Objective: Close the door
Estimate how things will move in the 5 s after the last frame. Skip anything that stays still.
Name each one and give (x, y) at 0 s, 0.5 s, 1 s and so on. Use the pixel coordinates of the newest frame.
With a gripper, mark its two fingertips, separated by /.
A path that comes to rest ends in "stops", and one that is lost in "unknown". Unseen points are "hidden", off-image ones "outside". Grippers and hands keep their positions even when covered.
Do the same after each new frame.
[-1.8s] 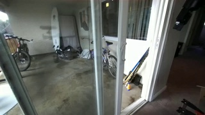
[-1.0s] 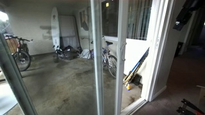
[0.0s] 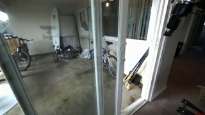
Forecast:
gripper: (169, 36)/(165, 36) (157, 37)/(153, 37) (146, 38)/(140, 36) (136, 41)/(130, 39) (136, 41)/(130, 39) (133, 44)/(126, 42) (129, 45)/(122, 43) (128, 45)/(121, 43) (129, 47)/(121, 45) (131, 47)/(123, 46) (132, 47)/(124, 46)

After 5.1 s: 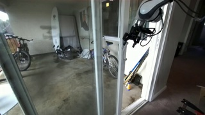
white-framed sliding glass door: (67, 57) (71, 57) (74, 57) (78, 57) (84, 56) (90, 56) (91, 56) (91, 56) (92, 56) (94, 56) (96, 56)
gripper: (133, 47)/(124, 46) (136, 47)/(128, 45) (140, 46)/(132, 44) (145, 45)/(137, 43) (149, 44)/(142, 42) (151, 43)/(144, 42) (151, 43)/(144, 42) (151, 43)/(144, 42) (151, 43)/(143, 41) (151, 44)/(144, 41) (153, 43)/(146, 41)

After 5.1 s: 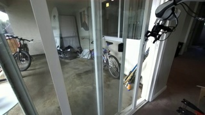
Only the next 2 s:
white-framed sliding glass door: (96, 56) (105, 55) (115, 54) (122, 54) (125, 53)
gripper: (153, 43)/(146, 41) (157, 42)/(150, 41) (162, 42)/(155, 40) (166, 42)/(159, 39) (168, 48)/(162, 46)

